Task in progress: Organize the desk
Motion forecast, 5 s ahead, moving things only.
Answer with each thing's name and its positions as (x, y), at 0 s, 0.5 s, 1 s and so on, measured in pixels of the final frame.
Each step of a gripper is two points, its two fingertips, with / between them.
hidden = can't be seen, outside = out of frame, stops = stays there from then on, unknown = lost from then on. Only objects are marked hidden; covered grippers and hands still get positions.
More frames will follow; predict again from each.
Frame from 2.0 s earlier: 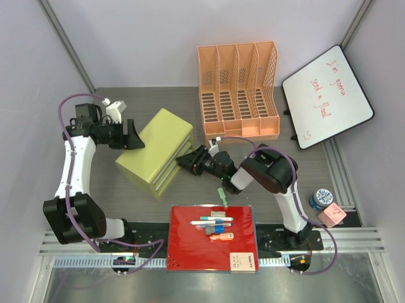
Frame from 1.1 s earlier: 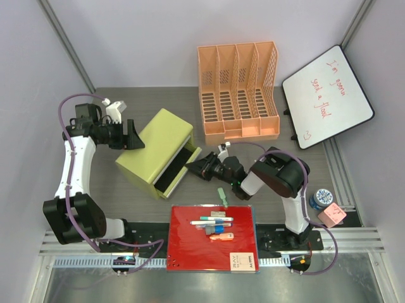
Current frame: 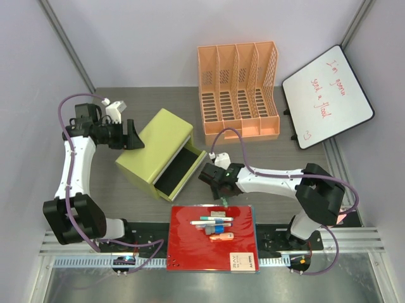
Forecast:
green drawer: (174, 169) (174, 169) (174, 169) (174, 169) (174, 169) (174, 169) (174, 169) (170, 166) (165, 163) (161, 162) (160, 161)
mint green highlighter: (223, 197) (227, 195) (226, 193) (202, 178) (178, 169) (173, 175) (172, 179) (169, 176) hidden hidden hidden
robot's left gripper: (130, 144)/(144, 145) (130, 144)/(144, 145) (130, 145)/(144, 145) (130, 145)/(143, 145) (128, 145)/(142, 146) (128, 145)/(142, 146) (128, 145)/(142, 146) (128, 145)/(142, 146) (127, 145)/(142, 146) (127, 145)/(142, 146) (82, 123)/(99, 121)
robot's right gripper: (220, 194)/(236, 190) (223, 197)/(237, 193) (226, 197)/(231, 196) (203, 179)/(209, 179) (178, 176)/(183, 177) (168, 169)/(182, 171) (198, 173)/(203, 173) (194, 174)/(198, 174) (182, 170)/(185, 170) (174, 175)/(176, 175) (193, 136)/(196, 136)

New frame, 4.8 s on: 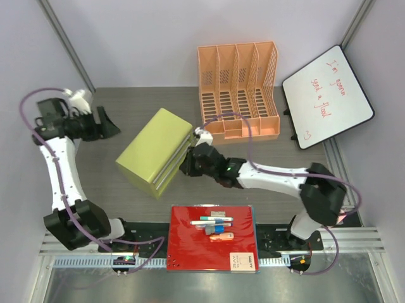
green drawer cabinet: (155, 153) (155, 153) (155, 153) (155, 152) (155, 152) (151, 149) (144, 147) stops
green drawer: (160, 161) (160, 161) (160, 161) (160, 161) (160, 160) (155, 158) (147, 156) stops
robot's left gripper: (104, 133)/(120, 130) (102, 152)/(116, 155) (110, 162)/(118, 165) (115, 169)/(124, 172) (114, 169)/(123, 169) (110, 158)/(121, 157) (101, 135)/(111, 133) (86, 131)/(104, 127) (110, 125)/(127, 127) (139, 127)/(154, 130) (151, 138)/(165, 142)
robot's right gripper: (181, 166)/(184, 166) (198, 104)/(202, 105) (191, 110)/(195, 110) (189, 112)/(192, 112) (185, 119)/(187, 120) (192, 129)/(195, 129) (179, 136)/(182, 136) (184, 139)/(193, 138) (225, 102)/(236, 103) (231, 116)/(240, 117) (234, 113)/(243, 113)

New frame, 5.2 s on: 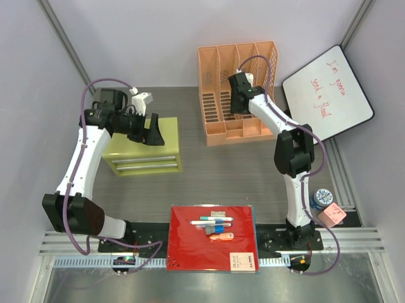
peach file organizer: (239, 93) (239, 94) (234, 107) (225, 130) (221, 134) stops
robot's left gripper: (150, 139)/(164, 143) (148, 138)/(163, 143) (147, 137)/(162, 141) (145, 137)/(161, 141) (144, 137)/(160, 141) (144, 136)/(160, 141) (142, 136)/(159, 141) stops
robot's right gripper: (236, 112)/(246, 112) (238, 115)/(245, 115) (234, 129)/(236, 129) (225, 158)/(227, 157) (221, 166)/(224, 165) (215, 159)/(221, 158) (208, 152)/(230, 148) (214, 209)/(233, 197) (211, 234)/(225, 219) (207, 236)/(218, 221) (208, 237)/(218, 225)

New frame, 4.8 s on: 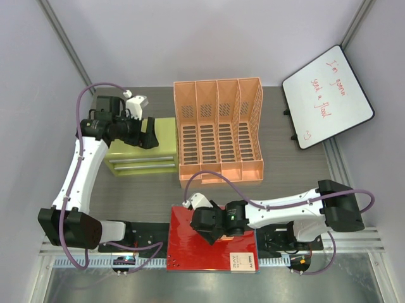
robot's right gripper: (207, 236)/(217, 223) (209, 236)/(216, 228) (211, 217)/(216, 213) (249, 164)/(256, 162) (252, 159)/(257, 154) (253, 172)/(256, 166) (248, 176)/(258, 157) (234, 156)/(255, 142) (220, 235)/(234, 222) (222, 244)/(234, 229) (219, 245)/(228, 231)

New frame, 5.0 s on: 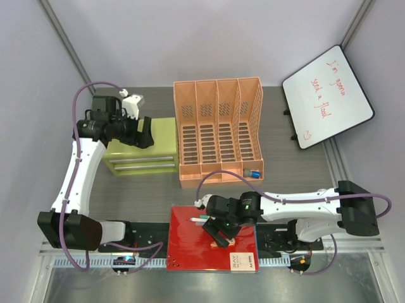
orange highlighter: (223, 243) (218, 233) (212, 223) hidden hidden hidden hidden hidden hidden hidden hidden
robot's right gripper: (219, 245)/(229, 231) (222, 249)/(230, 238) (222, 237)/(225, 234) (219, 173)/(221, 168) (214, 174)/(216, 170) (213, 180)/(214, 175) (221, 179)/(222, 174) (212, 169)/(214, 165) (207, 167)/(210, 164) (203, 166)/(207, 163) (205, 160)/(217, 153)

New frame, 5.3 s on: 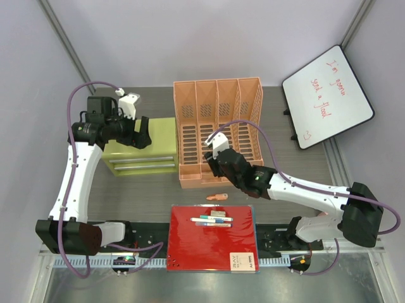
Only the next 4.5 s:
orange highlighter: (217, 197) (217, 196) (217, 196) (217, 197) (217, 199) (217, 200) (219, 180) (218, 164) (211, 161) (209, 163)
robot's right gripper: (210, 161)/(218, 156) (212, 190)/(219, 182) (216, 205)/(223, 196) (211, 201)/(217, 190) (210, 202)/(214, 193) (209, 200)/(211, 195) (207, 179)/(210, 175) (211, 163)/(216, 160) (204, 157)/(208, 154) (203, 158)/(208, 156)

